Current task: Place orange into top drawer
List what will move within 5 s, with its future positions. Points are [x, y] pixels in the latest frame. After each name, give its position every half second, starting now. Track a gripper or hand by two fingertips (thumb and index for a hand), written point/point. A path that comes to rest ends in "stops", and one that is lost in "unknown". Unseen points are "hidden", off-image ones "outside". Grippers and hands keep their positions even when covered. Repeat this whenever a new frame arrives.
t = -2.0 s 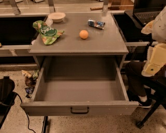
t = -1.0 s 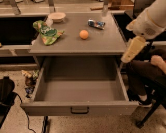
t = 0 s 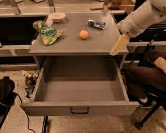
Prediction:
orange: [84, 35] [84, 35] [84, 35] [84, 35] [84, 35] [84, 35] [84, 35] [84, 35] [84, 35] [84, 36] [86, 30]
robot gripper: [111, 54]/[116, 26] [106, 47]/[112, 24] [100, 42]/[106, 21] [97, 41]/[104, 20] [92, 39]/[99, 21] [86, 37]/[93, 21] [80, 36]/[88, 22] [78, 38]/[86, 25] [78, 38]/[84, 28] [79, 37]/[82, 31] [81, 30]/[84, 26]

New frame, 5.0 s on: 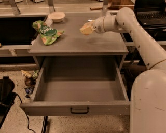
orange: [86, 30] [84, 30] [82, 30] [76, 31] [73, 38] [72, 47] [72, 57] [74, 66] [75, 71] [77, 75] [80, 79]
robot gripper: [81, 30]/[84, 26] [79, 30]/[81, 25] [77, 30]/[79, 25] [71, 31]/[72, 25] [67, 39]/[68, 33] [65, 48]/[66, 42] [65, 58]/[66, 52] [66, 67]/[68, 62] [67, 72]/[68, 67] [70, 76]/[71, 70] [73, 79]/[75, 75]
human hand on the left: outside outside outside outside outside outside outside outside [139, 26]/[135, 29] [141, 30]/[138, 33] [149, 37]/[146, 39]

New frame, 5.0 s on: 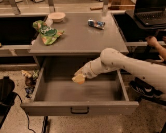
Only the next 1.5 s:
orange: [80, 79] [83, 82] [85, 83] [85, 83]
robot gripper: [73, 79]/[75, 75] [75, 81]/[78, 77] [77, 82]/[80, 78] [78, 82]/[81, 78]
human hand on the left: [149, 37]/[146, 39] [146, 32]/[142, 31] stops
human hand on the right: [163, 37]/[163, 39] [162, 32]/[159, 35] outside outside

